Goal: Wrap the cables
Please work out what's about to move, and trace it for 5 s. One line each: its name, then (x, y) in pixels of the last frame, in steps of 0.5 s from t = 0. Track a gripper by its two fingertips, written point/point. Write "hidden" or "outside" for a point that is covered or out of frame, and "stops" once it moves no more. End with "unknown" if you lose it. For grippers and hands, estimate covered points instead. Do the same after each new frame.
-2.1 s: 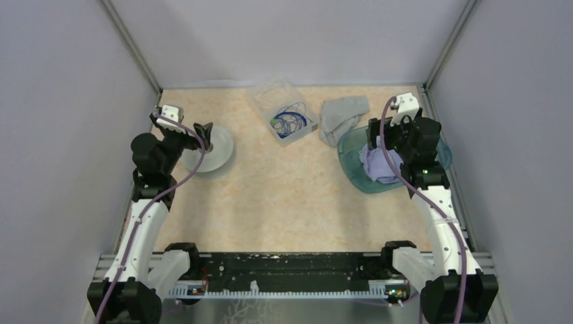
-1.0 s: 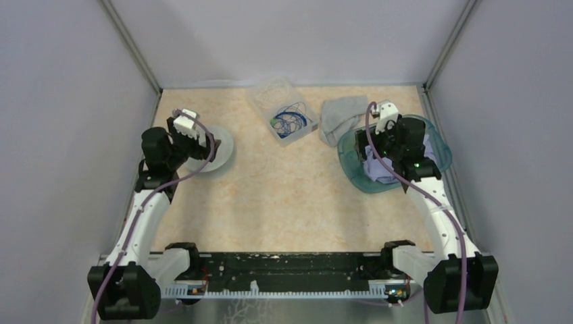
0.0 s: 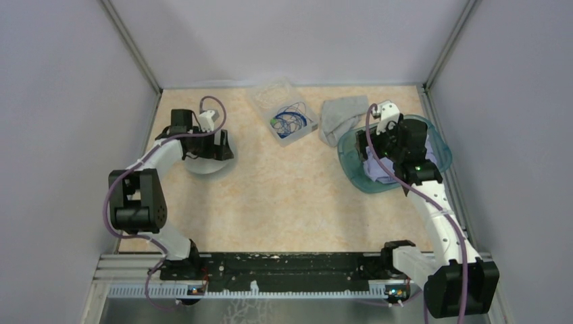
white round spool: (209, 151) (227, 166) (253, 185) (264, 193) stops
thin blue cable: (290, 121) (290, 121) (290, 121) (290, 121) (290, 121) (290, 121) (291, 118) (299, 102) (302, 93) (304, 137) (296, 147)
robot's left gripper: (216, 153)/(234, 156) (231, 166)/(245, 175) (264, 196)/(268, 214) (273, 186)/(277, 208) (250, 152)/(260, 170) (248, 148)/(258, 166) (246, 147)/(257, 165) (241, 140)/(254, 158) (244, 128)/(257, 147) (274, 108)/(281, 131) (291, 122)/(294, 142)
robot's right gripper: (356, 144)/(381, 133) (355, 147)/(379, 136) (350, 146)/(373, 134) (313, 134)/(330, 119) (292, 124)/(305, 113) (289, 125)/(295, 119) (291, 113)/(291, 113) (296, 57)/(296, 57) (300, 46)/(300, 46) (294, 92)/(294, 91) (289, 105)/(289, 105)

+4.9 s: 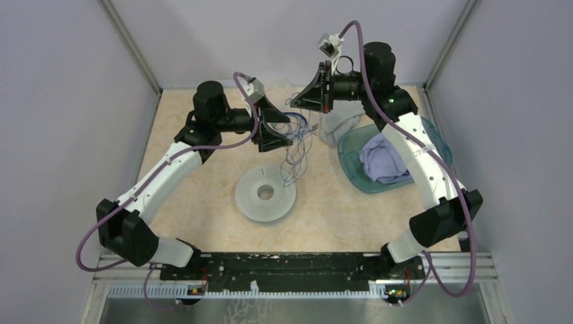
thin blue cable: (297, 146) (291, 152) (292, 150) (268, 157) (288, 161) (284, 157) (252, 161) (251, 163) (250, 165) (250, 165) (266, 148)
robot's left gripper: (290, 121)/(293, 142) (302, 123)/(303, 136) (293, 121)/(293, 121) (283, 106)/(283, 106) (284, 104)/(284, 104) (271, 87)/(271, 87) (254, 70)/(254, 70) (257, 75)/(257, 75) (259, 80)/(259, 80) stops
robot's right gripper: (290, 104)/(290, 104) (286, 108)/(286, 108) (297, 104)/(303, 97) (293, 135)/(301, 121) (272, 148)/(276, 134) (280, 134)/(286, 127) (288, 150)/(297, 142) (265, 146)/(272, 141) (255, 148)/(262, 146) (251, 139)/(259, 137) (255, 150)/(256, 150)

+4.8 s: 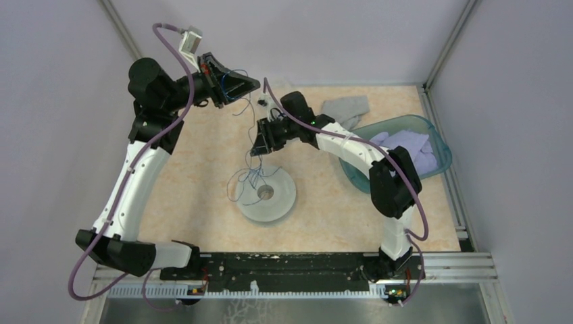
thin blue cable: (251, 166) (296, 110) (327, 93) (303, 135) (290, 150) (290, 145) (290, 143) (292, 147) (291, 151) (298, 146) (318, 121)
robot's left gripper: (258, 82)/(258, 82) (239, 72)/(239, 72) (196, 85)/(196, 85) (232, 117)/(242, 141) (287, 110)/(288, 129) (297, 122)/(297, 122) (288, 105)/(288, 105) (289, 106)/(289, 106) (290, 106)/(290, 106) (288, 105)/(288, 105) (255, 87)/(255, 87)
robot's right gripper: (251, 154)/(255, 152) (304, 106)/(304, 106) (372, 61)/(372, 60) (315, 110)/(315, 110) (304, 119)/(304, 119) (307, 114)/(308, 113) (309, 123)/(322, 110) (302, 136)/(311, 127) (298, 145)/(304, 138) (296, 149)/(296, 149) (355, 105)/(355, 105)

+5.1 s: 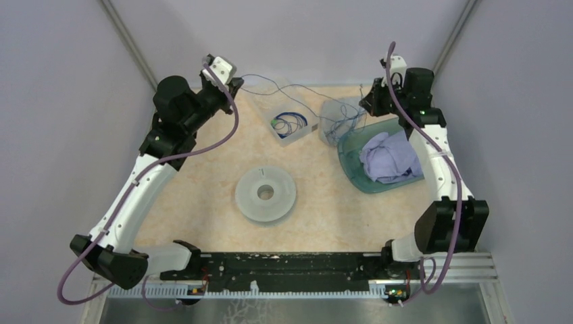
thin blue cable: (326, 111) (331, 111) (315, 88) (309, 96) (330, 113) (299, 145) (298, 150) (293, 147) (285, 151) (287, 152) (297, 144)
robot's left gripper: (243, 79)/(243, 79) (223, 98)/(223, 98) (197, 122)/(197, 122) (201, 138)/(201, 138) (233, 121)/(242, 142) (283, 107)/(289, 131) (302, 120)/(302, 120) (290, 113)/(290, 113) (280, 104)/(280, 104) (282, 99)/(282, 99) (286, 103)/(286, 103)
robot's right gripper: (360, 103)/(360, 103) (368, 89)/(368, 89) (384, 63)/(384, 63) (359, 64)/(359, 64) (330, 86)/(330, 86) (305, 108)/(305, 107) (302, 117)/(302, 117) (323, 103)/(323, 103) (356, 98)/(360, 96) (315, 124)/(328, 109) (300, 126)/(309, 117)

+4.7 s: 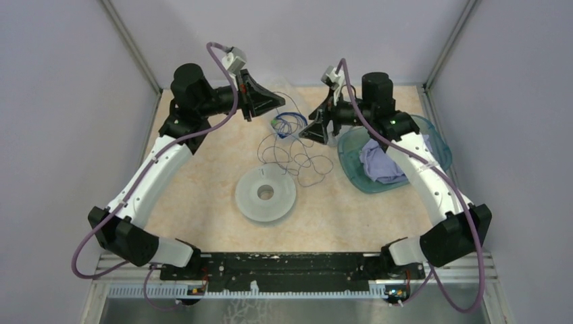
thin blue cable: (292, 151) (302, 138) (312, 125) (316, 112) (296, 96) (277, 90) (265, 136) (280, 151) (296, 158) stops
robot's left gripper: (285, 100)/(285, 100) (287, 109)/(287, 109) (281, 116)/(281, 116) (260, 95)/(260, 95) (227, 78)/(227, 78) (179, 45)/(179, 45) (159, 44)/(159, 44) (245, 69)/(245, 69) (289, 104)/(289, 104) (295, 107)/(295, 107) (296, 113)/(298, 118)
robot's right gripper: (300, 133)/(308, 117) (316, 115)/(325, 110) (375, 82)/(385, 79) (407, 71)/(418, 67) (423, 74)/(436, 70) (446, 73)/(459, 69) (428, 82)/(440, 77) (316, 101)/(327, 87) (291, 112)/(298, 93) (292, 112)/(292, 110) (302, 108)/(302, 108)

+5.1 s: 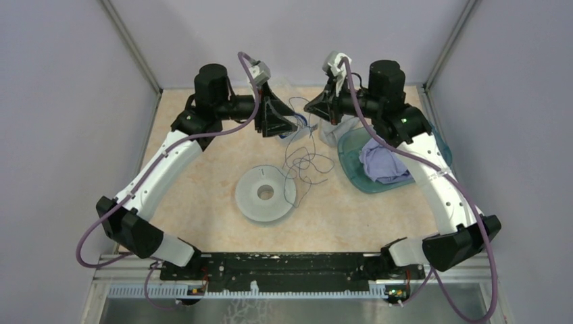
thin blue cable: (301, 160) (302, 158) (305, 138) (301, 124) (298, 116) (278, 116) (253, 119) (253, 129) (258, 154) (258, 172) (258, 172)
robot's left gripper: (295, 113)/(298, 127) (299, 130)/(301, 141) (272, 120)/(272, 120) (207, 69)/(207, 69) (213, 68)/(213, 68) (174, 71)/(174, 71) (145, 65)/(145, 65) (182, 73)/(183, 74) (205, 91)/(222, 104) (261, 90)/(272, 112) (340, 144)/(337, 170)
robot's right gripper: (304, 108)/(304, 107) (310, 98)/(310, 98) (366, 75)/(366, 75) (389, 55)/(389, 55) (400, 59)/(401, 59) (442, 67)/(443, 67) (420, 86)/(421, 86) (345, 112)/(345, 112) (325, 114)/(325, 114) (329, 99)/(329, 99) (319, 102)/(319, 102)

